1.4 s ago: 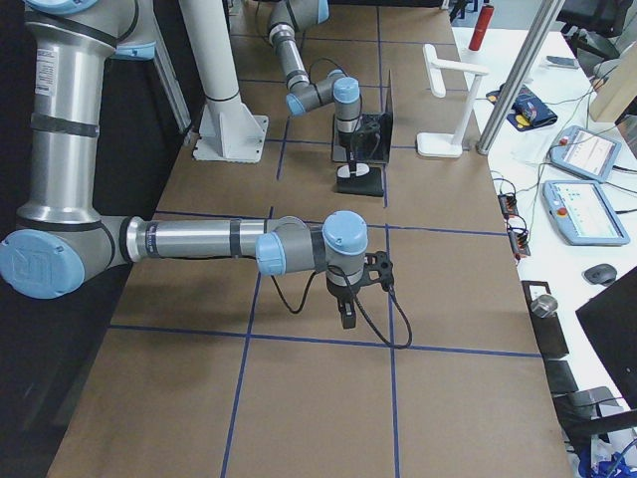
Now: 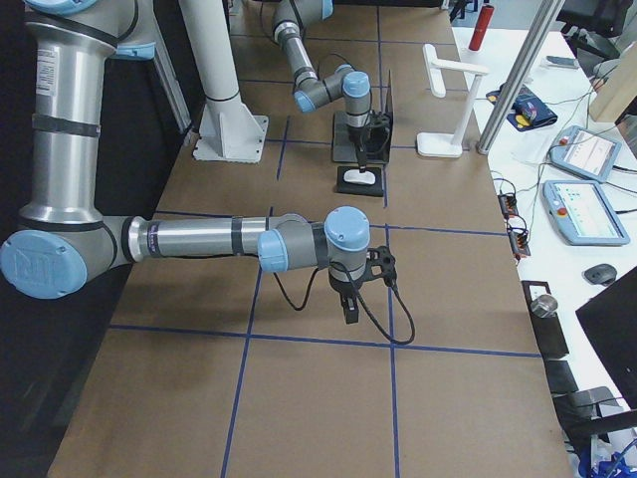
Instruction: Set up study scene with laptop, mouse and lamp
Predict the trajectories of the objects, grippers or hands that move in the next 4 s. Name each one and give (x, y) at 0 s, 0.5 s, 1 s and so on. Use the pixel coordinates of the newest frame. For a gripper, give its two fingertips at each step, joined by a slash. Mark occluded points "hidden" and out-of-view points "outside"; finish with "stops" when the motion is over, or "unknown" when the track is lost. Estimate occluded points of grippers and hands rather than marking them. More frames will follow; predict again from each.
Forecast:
robot's left gripper: (359, 157)/(362, 171) (345, 138)/(347, 151) (334, 101)/(334, 112) (341, 61)/(337, 72) (357, 23)/(352, 34) outside/(350, 1) outside stops
robot's right gripper: (343, 284)/(349, 317) (342, 286)/(349, 319) (341, 288)/(348, 321) (337, 297)/(342, 331) (342, 297)/(346, 332) (349, 291)/(354, 326) (350, 292)/(354, 327) (347, 293)/(351, 329) (347, 295)/(350, 331)

